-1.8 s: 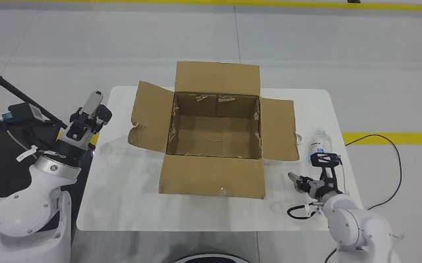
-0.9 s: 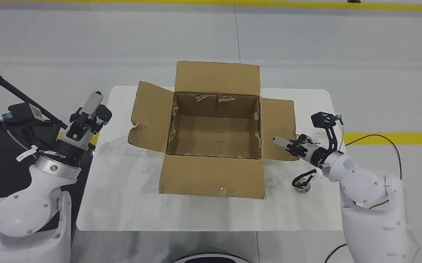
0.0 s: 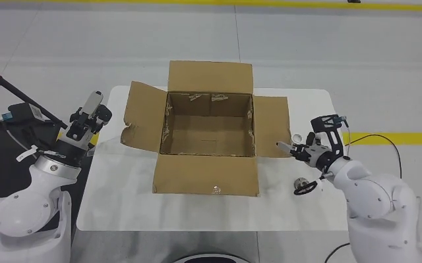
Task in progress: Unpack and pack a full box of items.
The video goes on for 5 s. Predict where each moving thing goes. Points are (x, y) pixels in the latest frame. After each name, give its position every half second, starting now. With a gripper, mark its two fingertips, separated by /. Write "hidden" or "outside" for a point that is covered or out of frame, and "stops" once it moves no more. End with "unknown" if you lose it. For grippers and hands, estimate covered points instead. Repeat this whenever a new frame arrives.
metal flange: (301, 185) (301, 185) (301, 185) (301, 185) (301, 185) (301, 185) (300, 185) (300, 179) (294, 162) (287, 147) (305, 133)
robot's right gripper: (275, 144)/(309, 137) (284, 159)/(323, 150) (294, 179)/(333, 172) (294, 183)/(320, 181) (295, 184)/(313, 183) (294, 183)/(311, 182) (296, 183)/(308, 183) (298, 182)/(305, 181) (293, 158)/(300, 156) (284, 146)/(291, 144) (301, 133)/(306, 132)

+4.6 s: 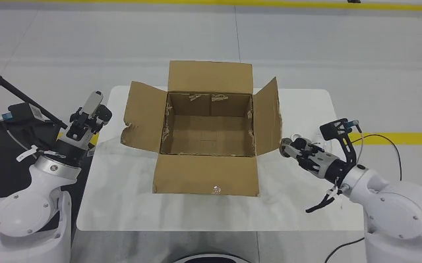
metal flange: (287, 147) (309, 130) (307, 128) (239, 129) (197, 128) (196, 130) (201, 134) (207, 135) hidden (207, 135) (207, 135)
robot's right gripper: (284, 146)/(291, 144) (309, 128)/(313, 127) (309, 127)/(308, 125) (225, 128)/(232, 124) (193, 127)/(201, 123) (191, 131)/(198, 126) (199, 132)/(206, 128) (195, 137)/(214, 127) (192, 119)/(228, 104) (269, 115)/(311, 111) (299, 117)/(340, 111)

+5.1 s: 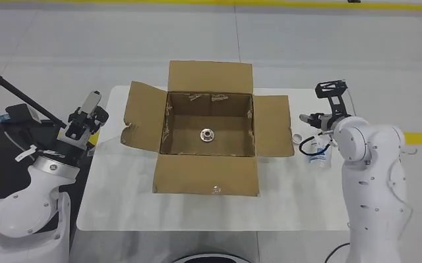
metal ring: (297, 139) (297, 139) (297, 139) (297, 139) (297, 139) (298, 141) (301, 140) (307, 117) (308, 105) (284, 113) (245, 116)
robot's right gripper: (298, 117)/(341, 111) (305, 113)/(343, 106) (298, 127)/(320, 115) (299, 137)/(313, 129) (296, 140)/(308, 133) (297, 142)/(308, 136) (300, 143)/(303, 141) (306, 120)/(306, 120) (308, 101)/(309, 101) (293, 110)/(293, 110) (249, 110)/(250, 110)

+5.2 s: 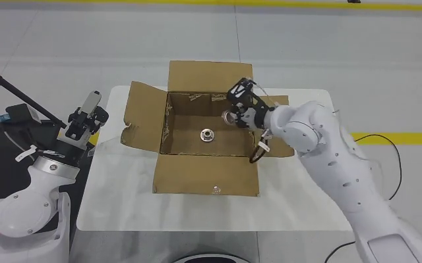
metal ring: (229, 118) (224, 129) (222, 134) stops
clear plastic water bottle: hidden (324, 153) (324, 153) (324, 153) (324, 153) (324, 153) (324, 153) (315, 135) (301, 106) (260, 88) (221, 114)
robot's right gripper: (230, 113)/(230, 113) (221, 128)/(222, 128) (220, 134)/(226, 125) (210, 130)/(221, 116) (246, 118)/(286, 99) (313, 131)/(359, 140) (310, 148)/(349, 160) (312, 152)/(333, 158) (307, 120)/(323, 123) (252, 93)/(269, 86) (215, 124)/(226, 112)

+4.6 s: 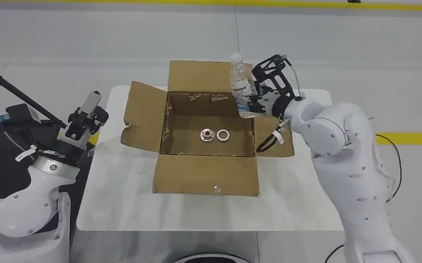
clear plastic water bottle: (243, 87) (216, 121) (214, 139) (211, 141) (207, 143) (205, 145) stops
robot's left gripper: (97, 110)/(95, 93) (97, 110)/(95, 93) (97, 110)/(95, 93) (97, 110)/(95, 93) (78, 110)/(72, 89) (77, 122)/(75, 101) (114, 132)/(123, 117) (133, 130)/(146, 120) (161, 132)/(179, 126) (174, 134)/(195, 128) (175, 135)/(196, 128)
robot's right gripper: (237, 97)/(252, 88) (214, 128)/(224, 116) (213, 147)/(220, 133) (211, 153)/(216, 139) (206, 156)/(214, 132) (201, 148)/(215, 115) (205, 128)/(229, 98) (209, 126)/(234, 98) (263, 112)/(278, 97) (295, 113)/(305, 118) (282, 119)/(285, 122)

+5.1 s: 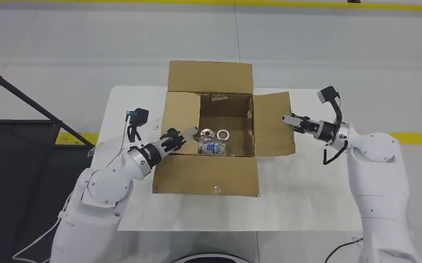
cardboard box: (208, 129) (208, 129) (208, 129) (208, 129) (208, 129) (208, 124) (208, 121) (208, 120) (208, 129) stops
robot's left gripper: (174, 135)/(195, 128) (172, 133)/(192, 125) (137, 130)/(148, 119) (140, 182)/(149, 180) (160, 182)/(163, 181) (162, 156)/(159, 150) (170, 132)/(174, 119) (173, 129)/(182, 113) (177, 129)/(191, 116) (183, 128)/(201, 117) (190, 126)/(211, 117)
robot's right gripper: (283, 118)/(283, 119) (259, 118)/(252, 112) (227, 134)/(231, 122) (223, 139)/(229, 121) (239, 109)/(243, 97) (253, 77)/(262, 85) (246, 75)/(257, 85) (244, 69)/(249, 81) (257, 69)/(252, 79) (255, 80)/(250, 89) (251, 91)/(244, 100)

